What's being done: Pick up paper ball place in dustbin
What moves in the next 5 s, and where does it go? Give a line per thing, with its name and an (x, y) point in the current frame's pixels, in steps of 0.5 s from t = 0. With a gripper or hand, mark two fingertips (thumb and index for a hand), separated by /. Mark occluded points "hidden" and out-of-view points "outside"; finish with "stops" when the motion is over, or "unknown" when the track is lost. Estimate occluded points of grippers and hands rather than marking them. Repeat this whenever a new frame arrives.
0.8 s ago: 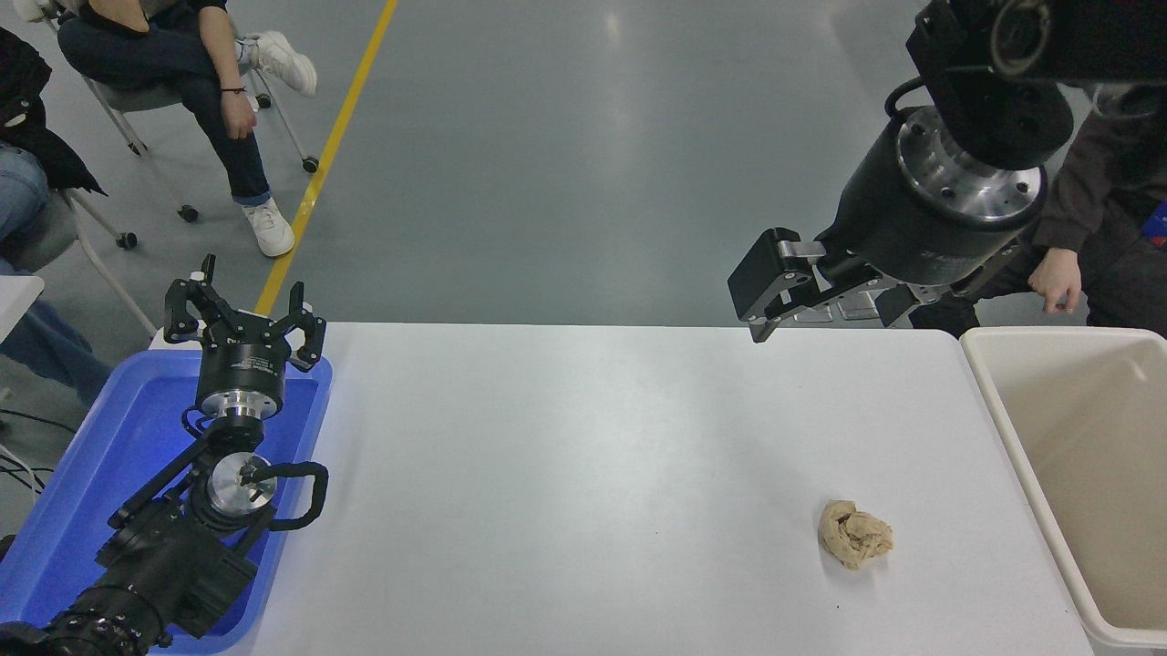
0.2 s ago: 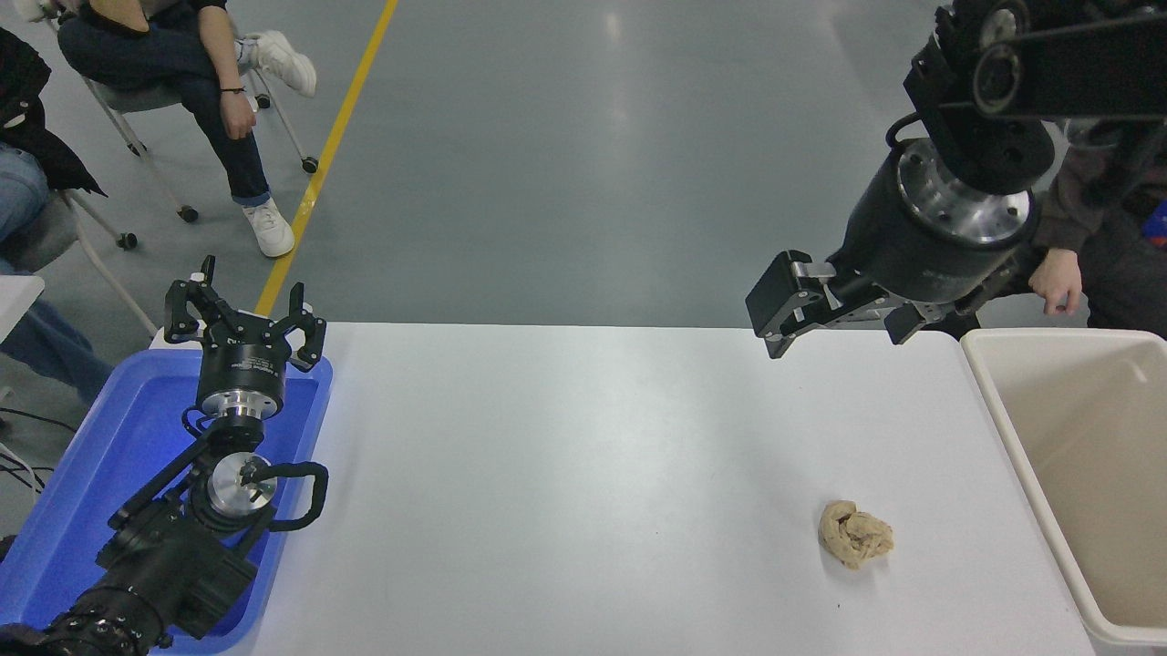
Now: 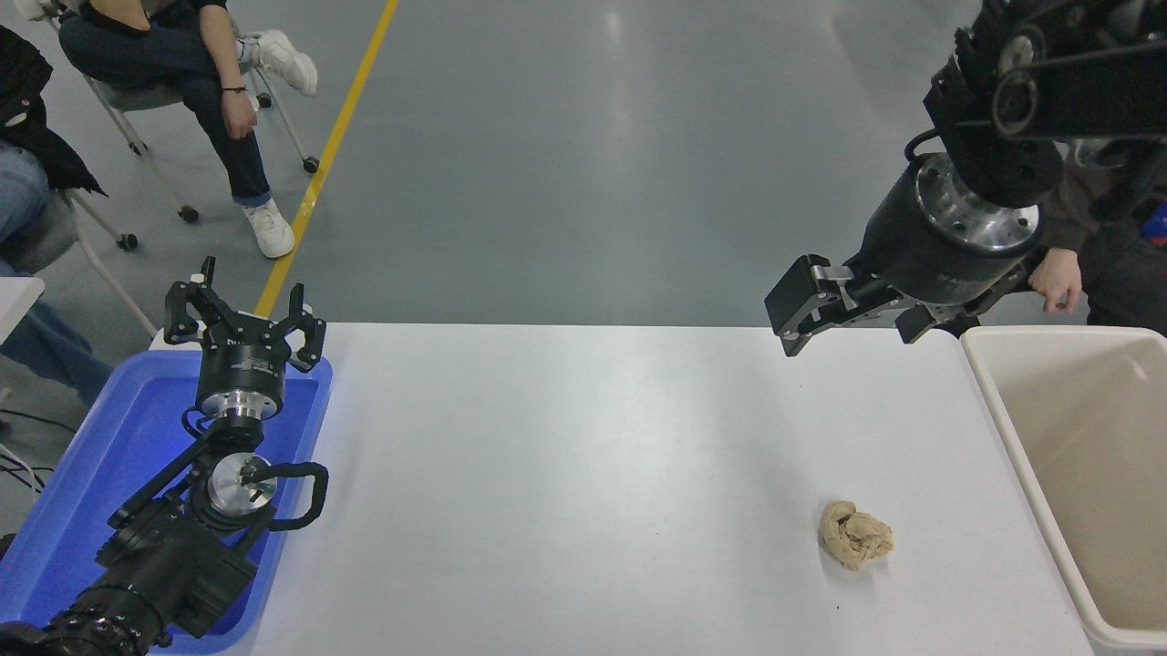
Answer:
crumpled brown paper ball: (855, 534) (855, 534) (855, 534) (855, 534) (846, 536) (834, 523) (905, 409) (990, 348) (1120, 353) (1157, 425) (1127, 459)
right seated person's right hand: outside outside outside outside outside (1145, 175)/(1131, 206) outside outside (1072, 308)/(1054, 321) stops
robot's right gripper: (800, 350)/(906, 340) (855, 424)/(942, 417) (835, 495)/(909, 492) (830, 532)/(899, 530) (820, 541)/(859, 539) (840, 519)/(840, 519) (908, 410)/(908, 410) (988, 346)/(988, 346) (1153, 352)/(1153, 352) outside (1101, 460)/outside

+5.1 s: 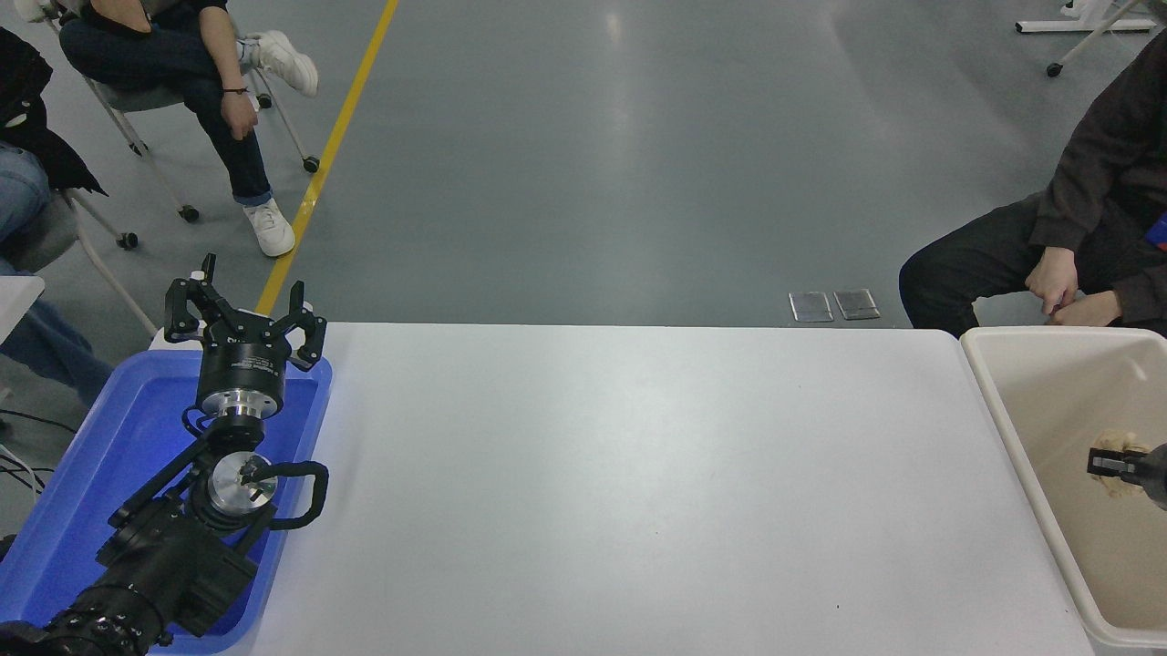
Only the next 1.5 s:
crumpled brown paper ball: (1120, 463) (1071, 573) (1081, 600) (1081, 600)
right seated person's left hand: (1069, 302)/(1047, 313) (1072, 303)/(1050, 315) (1096, 304)/(1072, 317) (1132, 297)/(1111, 308)
robot's right gripper: (1094, 460)/outside (1072, 448)/(1159, 471) (985, 275)/(1014, 334) (901, 179)/(846, 241)

